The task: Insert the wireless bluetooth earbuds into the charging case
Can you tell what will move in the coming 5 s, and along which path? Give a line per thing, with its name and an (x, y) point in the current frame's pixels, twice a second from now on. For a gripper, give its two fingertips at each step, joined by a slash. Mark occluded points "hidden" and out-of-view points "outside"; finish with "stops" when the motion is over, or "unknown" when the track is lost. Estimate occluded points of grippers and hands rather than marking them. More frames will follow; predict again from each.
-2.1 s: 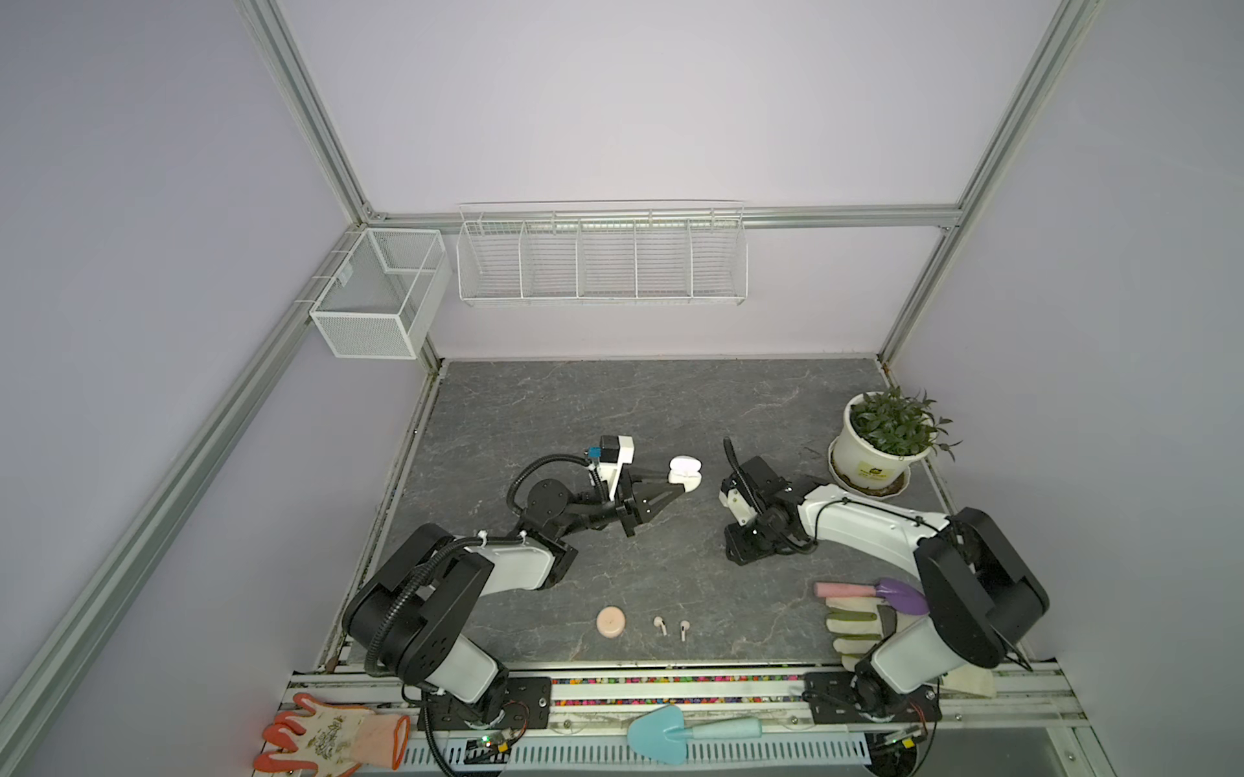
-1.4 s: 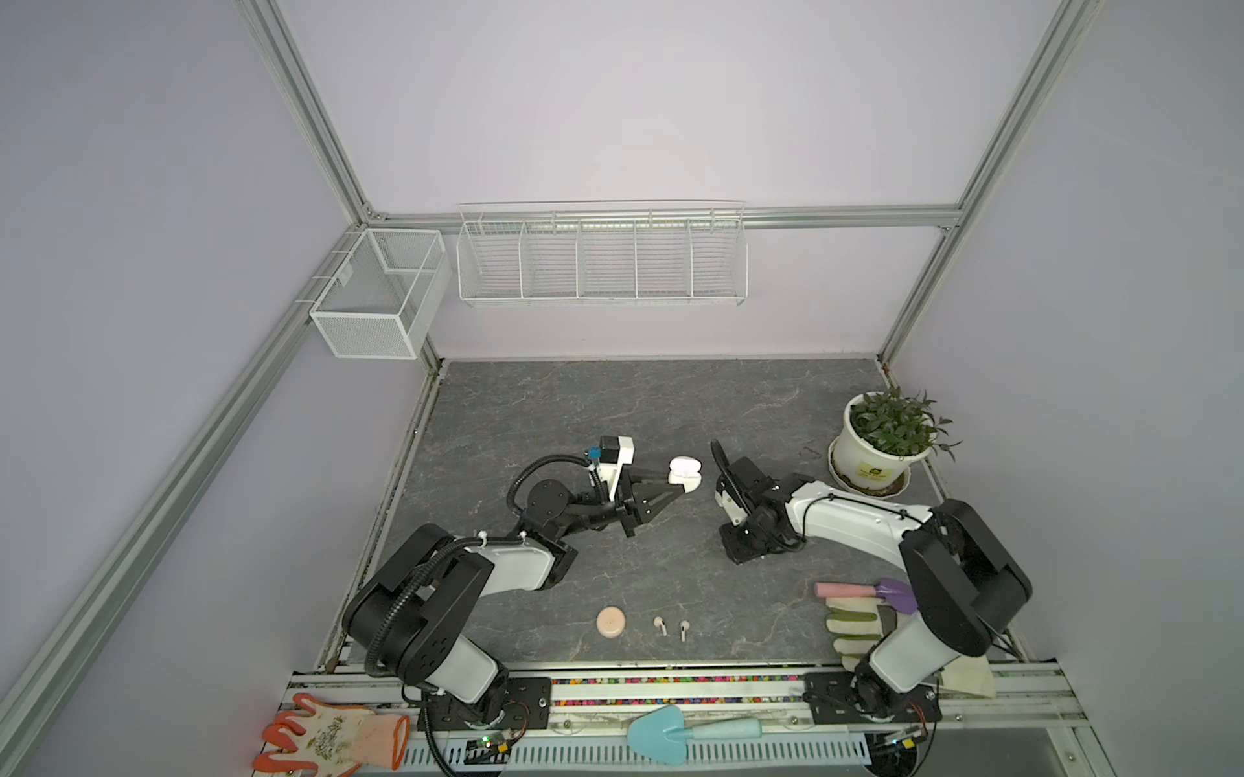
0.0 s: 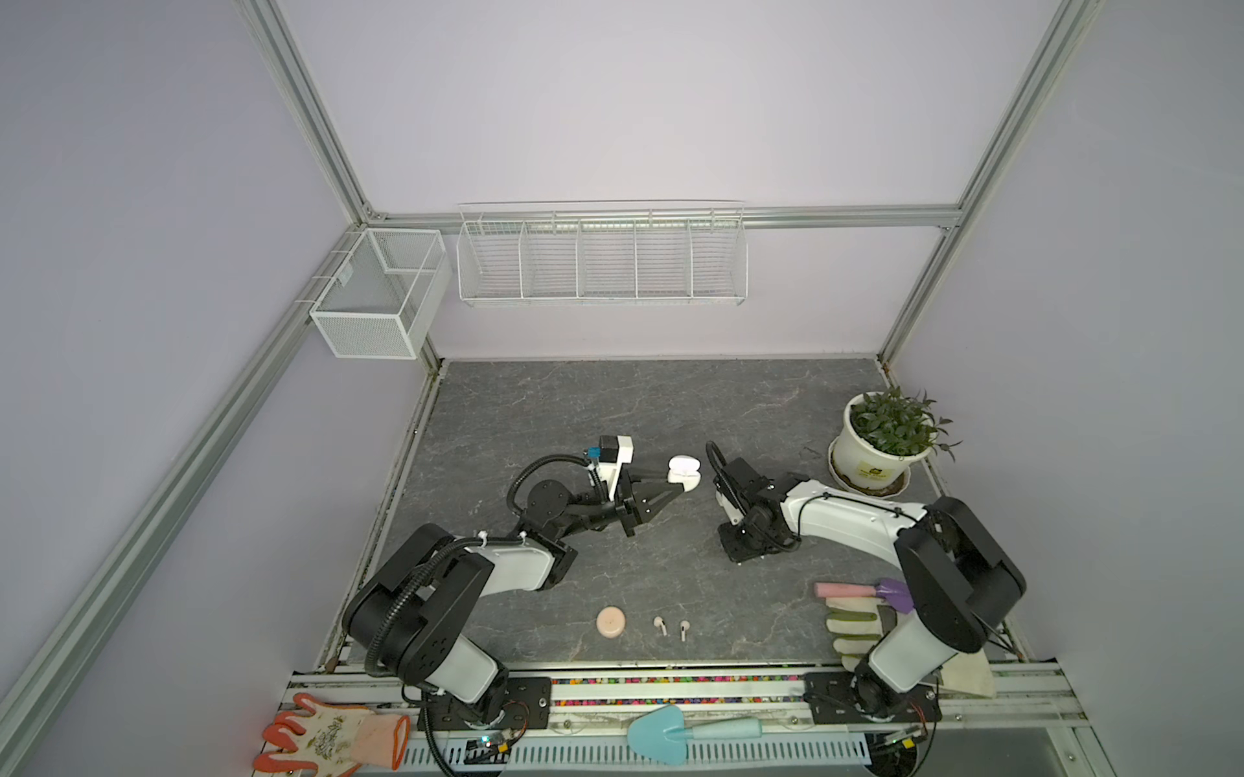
white charging case: (684, 472) (683, 469) (682, 454) stops
left gripper: (684, 486)/(680, 472) (683, 483)/(679, 469) (682, 469)/(678, 457) stops
right gripper: (733, 561)/(729, 556) (731, 554)/(727, 548) (740, 510)/(736, 504) (740, 483)/(736, 477) (714, 475)/(711, 469) (697, 471)/(693, 465) (688, 467)/(684, 462) (680, 464)/(676, 458) (722, 488)/(716, 480) (755, 532)/(747, 521) (757, 554)/(751, 543)

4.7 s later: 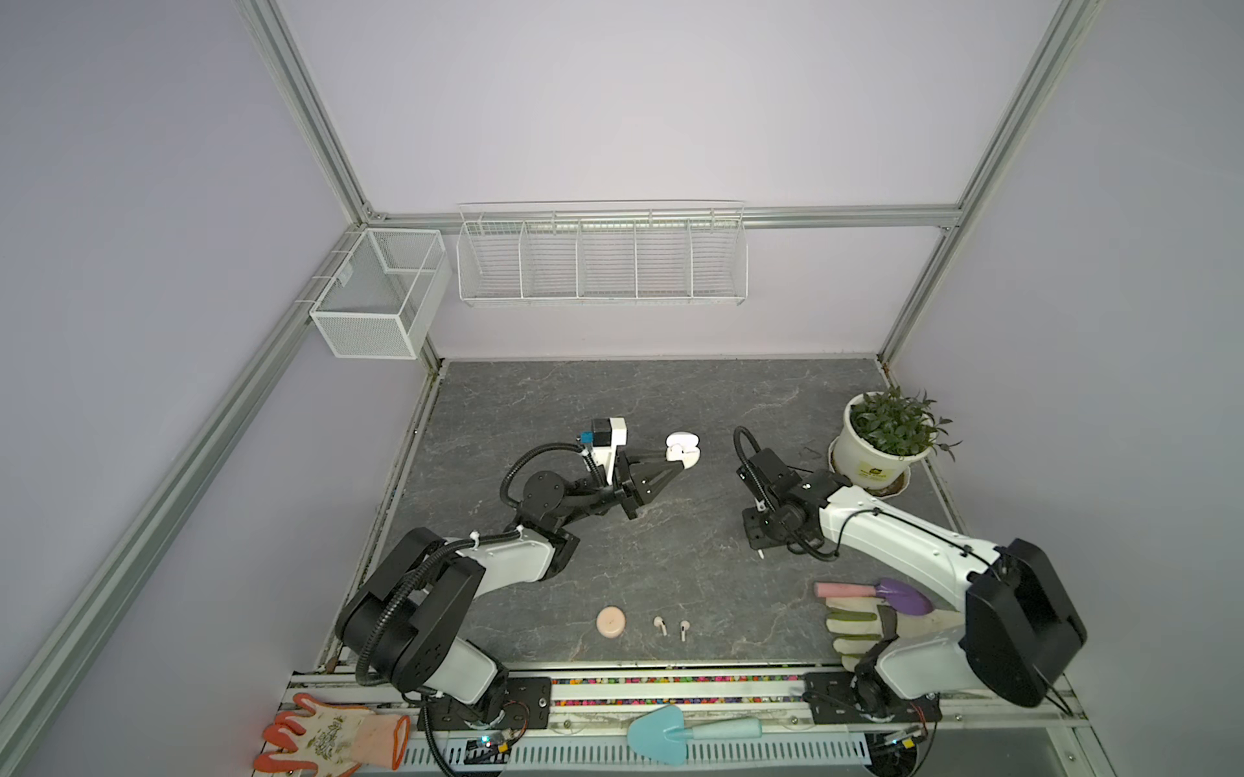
white charging case: (682, 449) (682, 449) (682, 449) (682, 449) (682, 449) (682, 449) (682, 449) (682, 449) (681, 439) (679, 425) (670, 425)
white earbud: (674, 455) (674, 455) (674, 455) (674, 455) (674, 455) (674, 455) (674, 455) (674, 455) (674, 444) (671, 429) (662, 429)
white earbud: (760, 550) hidden (760, 550) (760, 550) (760, 550) (760, 550) (760, 550) hidden hidden (713, 479) (709, 476)
left gripper: (684, 464)/(678, 453) (684, 464)/(678, 453) (684, 464)/(678, 453) (684, 464)/(678, 453) (684, 464)/(678, 453) (684, 464)/(678, 453) (684, 464)/(678, 453) (684, 464)/(678, 453) (683, 455)/(676, 443) (681, 441)/(673, 431) (673, 441)/(665, 431)
right gripper: (756, 550)/(748, 538) (758, 557)/(752, 546) (758, 554)/(752, 544) (757, 554)/(752, 545) (756, 554)/(752, 548) (756, 554)/(752, 548) (756, 554)/(752, 548) (751, 541)/(747, 535) (737, 495)/(734, 490) (722, 444)/(720, 438) (718, 471)/(713, 463)

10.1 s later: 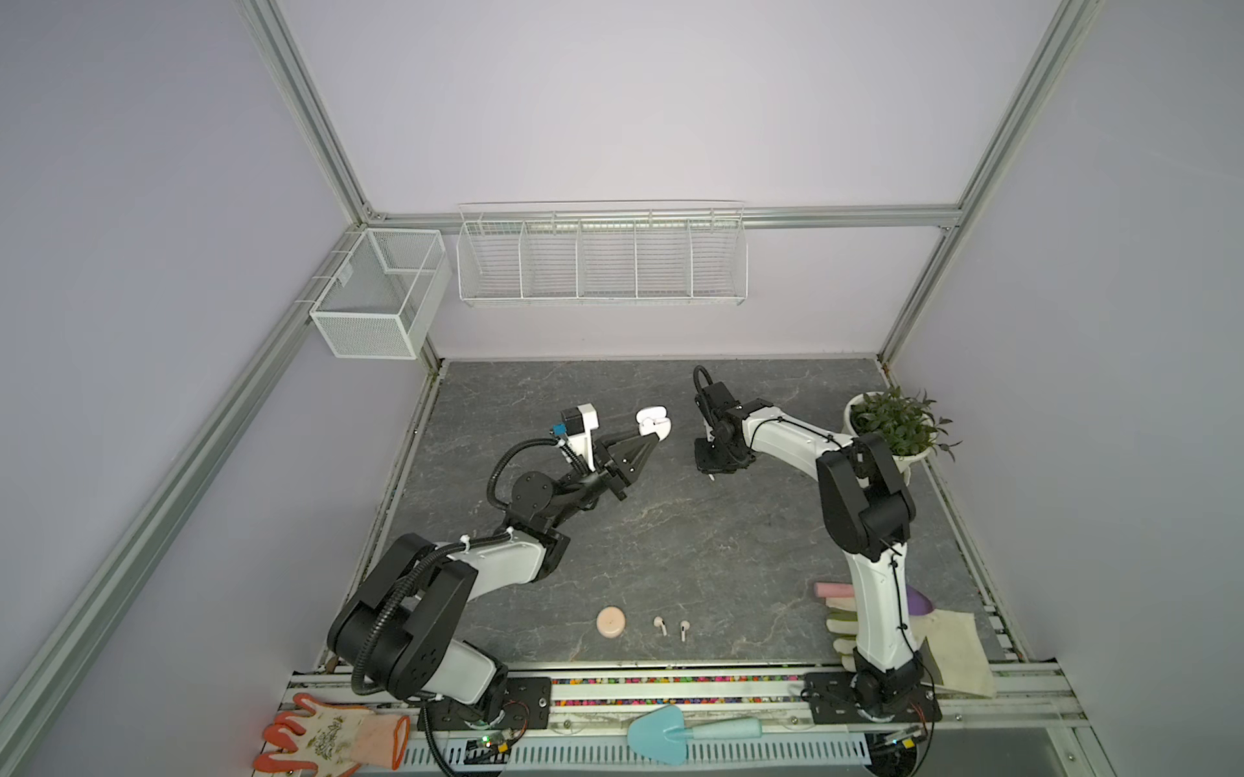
white earbud: (711, 474) (711, 474) (713, 471) hidden (706, 402) (687, 397) (674, 403) (671, 410) (665, 413) stops
right gripper: (711, 472)/(706, 470) (711, 472)/(706, 470) (713, 469)/(707, 467) (716, 439)/(712, 434) (708, 403)/(706, 398) (687, 389)/(685, 383) (672, 399)/(672, 393) (669, 402)/(667, 396) (663, 405)/(661, 399) stops

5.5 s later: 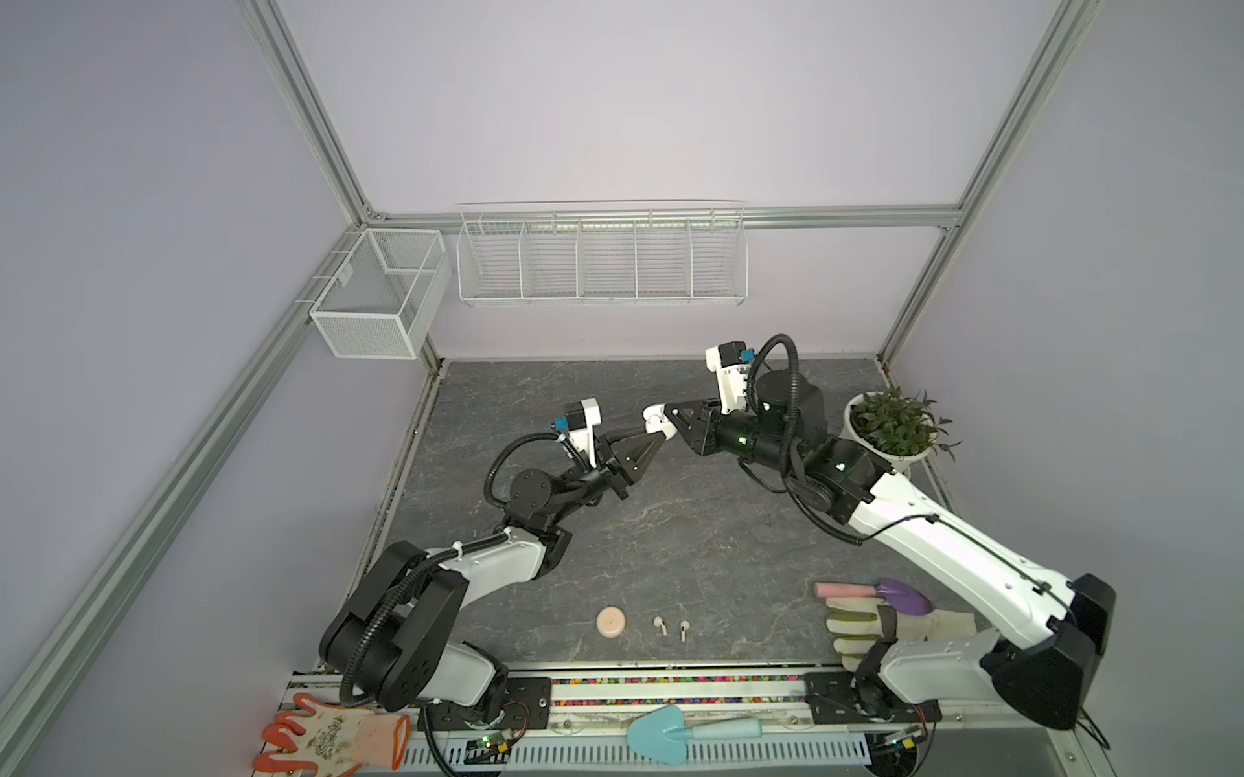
white charging case: (659, 420) (664, 426) (674, 439) (679, 446) (680, 449) stops
white earbud: (653, 425) (658, 431) (667, 444) (671, 452) stops
white earbud: (667, 423) (672, 430) (682, 444) (687, 452) (688, 455) stops
left gripper: (665, 433)/(657, 425) (669, 439)/(662, 431) (676, 454)/(670, 443) (680, 461)/(675, 450) (680, 464)/(676, 453) stops
right gripper: (665, 414)/(665, 408) (671, 420)/(669, 411) (692, 432)/(691, 424) (691, 442)/(691, 436) (688, 445)/(688, 439) stops

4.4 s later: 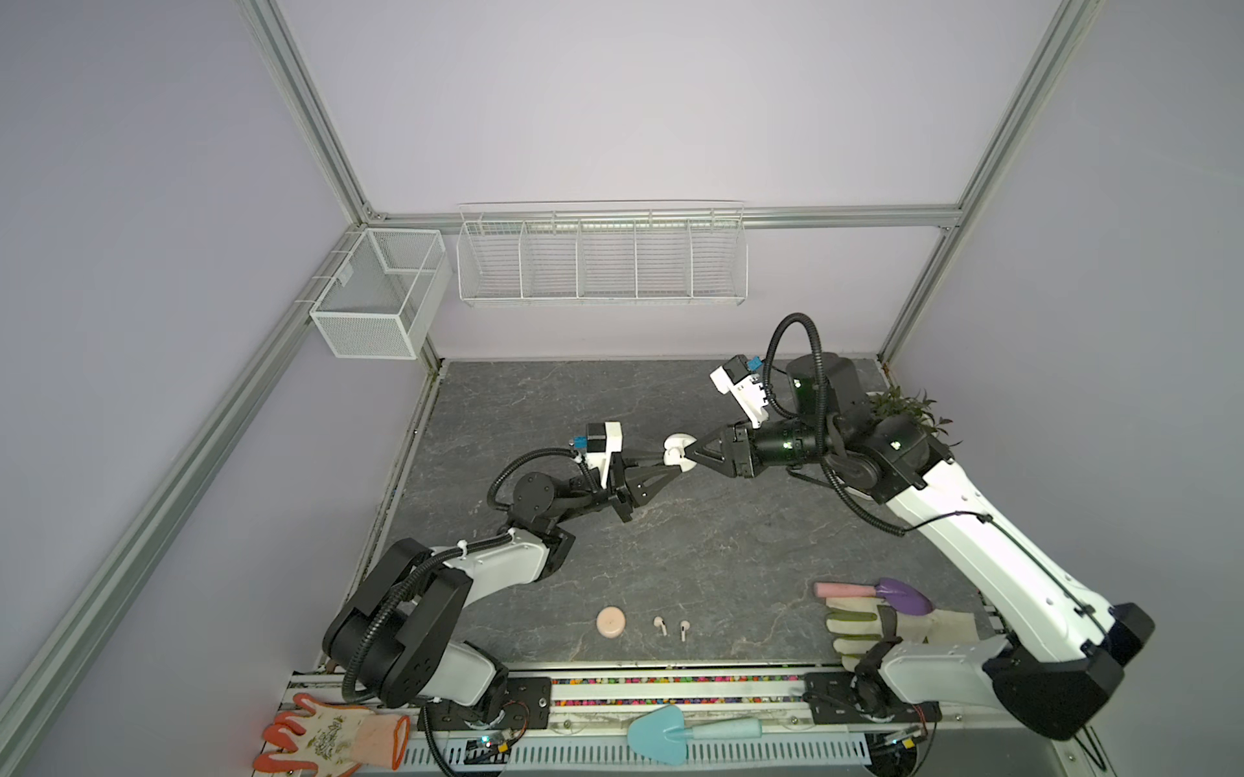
white charging case: (680, 451) (682, 456) (684, 458) (684, 460) (684, 462) (684, 462) (686, 468) (690, 478) (670, 455) (654, 452) (647, 466)
left gripper: (682, 466)/(676, 455) (684, 472)/(678, 458) (684, 474)/(680, 460) (686, 476)/(680, 462) (686, 474)/(680, 461) (686, 474)/(680, 460) (688, 480)/(682, 466) (690, 488)/(686, 476) (671, 464)/(665, 455) (657, 458)/(651, 449) (651, 470)/(645, 458)
right gripper: (684, 455)/(684, 447) (688, 453)/(688, 447) (680, 457)/(677, 450) (680, 460)/(676, 451) (682, 462)/(680, 455) (692, 470)/(686, 462) (684, 468)/(678, 460) (688, 478)/(680, 470) stops

